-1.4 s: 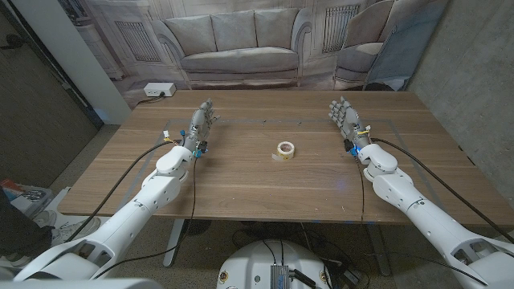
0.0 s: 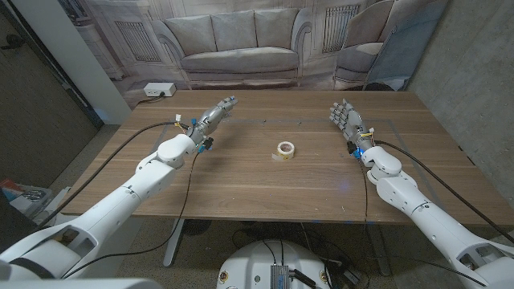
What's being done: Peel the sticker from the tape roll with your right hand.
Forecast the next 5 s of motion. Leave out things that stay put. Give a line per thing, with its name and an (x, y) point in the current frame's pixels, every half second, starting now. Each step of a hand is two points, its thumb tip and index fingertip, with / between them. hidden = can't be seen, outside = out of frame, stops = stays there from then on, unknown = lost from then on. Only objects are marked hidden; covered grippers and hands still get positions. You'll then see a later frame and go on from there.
left robot hand: (230, 115)/(235, 98) (242, 113)/(245, 98) (254, 112)/(255, 98) (266, 111)/(264, 99) (274, 118)/(274, 105) (277, 125)/(279, 112) (279, 133)/(281, 120) (280, 140)/(284, 127) (281, 144)/(284, 131) (282, 147)/(284, 134) (285, 150)/(285, 138)
right robot hand: (344, 100)/(335, 104) (344, 100)/(335, 104) (344, 101)/(335, 105) (344, 101)/(335, 105) (344, 102)/(334, 106) (344, 102)/(334, 107) (345, 103)/(335, 108) (346, 104)/(335, 108) (348, 105)/(336, 109) stops

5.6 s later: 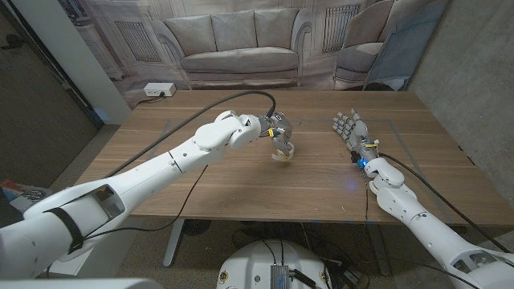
cream masking tape roll: (286, 150) (286, 150) (286, 150) (286, 150) (286, 150) (286, 150) (286, 150) (286, 151) (286, 149) (288, 146) (290, 139)
small yellow sticker: (288, 157) (288, 157) (288, 157) hidden hidden hidden hidden (291, 155) (292, 153) (294, 150) (297, 141)

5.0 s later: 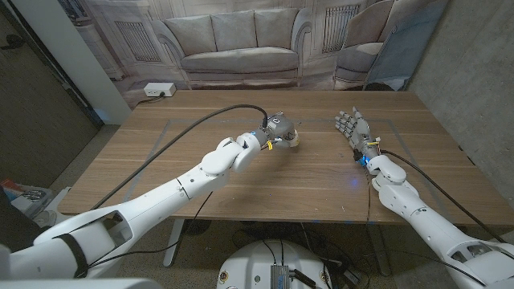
cream masking tape roll: (290, 139) (291, 133) (291, 131) (292, 128) (293, 126) (294, 125) (296, 123) (300, 121) stops
small yellow sticker: (297, 141) (298, 134) (298, 130) (297, 125) (297, 122) (298, 121) (300, 119) (304, 117) stops
left robot hand: (289, 145)/(290, 137) (291, 139)/(290, 131) (290, 136)/(289, 128) (290, 133)/(288, 125) (290, 131)/(288, 123) (292, 129)/(289, 121) (294, 127)/(291, 120) (299, 125)/(296, 118) stops
right robot hand: (353, 108)/(341, 112) (350, 106)/(339, 111) (344, 108)/(337, 109) (338, 111)/(335, 107) (332, 112)/(334, 105) (330, 110)/(331, 103) (327, 108)/(327, 102) (321, 108)/(322, 101) (318, 111)/(320, 103) (316, 113)/(319, 102) (312, 112)/(317, 102)

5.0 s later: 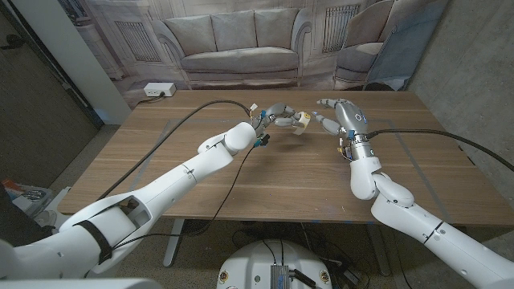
cream masking tape roll: (304, 120) (306, 120) (308, 120) (310, 120) (312, 120) (314, 119) (314, 119) (311, 116) stops
small yellow sticker: (308, 116) (310, 116) (312, 116) stops
left robot hand: (302, 124)/(299, 116) (305, 124)/(301, 117) (307, 124)/(303, 117) (309, 124)/(305, 117) (312, 124)/(308, 117) (312, 124)/(309, 117) (313, 124)/(309, 116) (310, 122)/(307, 114) stops

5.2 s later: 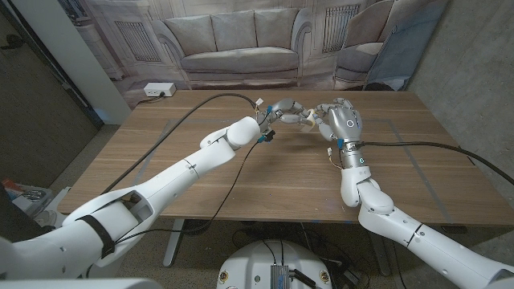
cream masking tape roll: (310, 118) (310, 117) (310, 117) (311, 119) (311, 121) (310, 124) (307, 126) (302, 127) (297, 127) (292, 128) (288, 129)
left robot hand: (309, 123)/(306, 115) (309, 122)/(306, 115) (310, 123)/(307, 114) (310, 124)/(307, 115) (310, 126)/(308, 117) (309, 128)/(307, 120) (306, 131)/(304, 122) (300, 132)/(299, 123) (295, 133)/(295, 124) (290, 134)/(290, 125) (285, 134)/(286, 125)
right robot hand: (313, 115)/(316, 111) (314, 115)/(316, 112) (316, 113)/(318, 111) (317, 112)/(319, 111) (318, 111)/(320, 110) (318, 109)/(321, 108) (320, 108)/(322, 107) (322, 105)/(324, 104) (322, 103)/(324, 102) (322, 102)/(324, 101) (319, 101)/(323, 98)

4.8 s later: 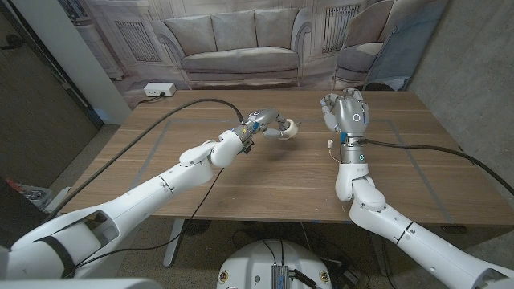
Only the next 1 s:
right robot hand: (322, 101)/(324, 100) (312, 100)/(320, 94) (302, 100)/(316, 89)

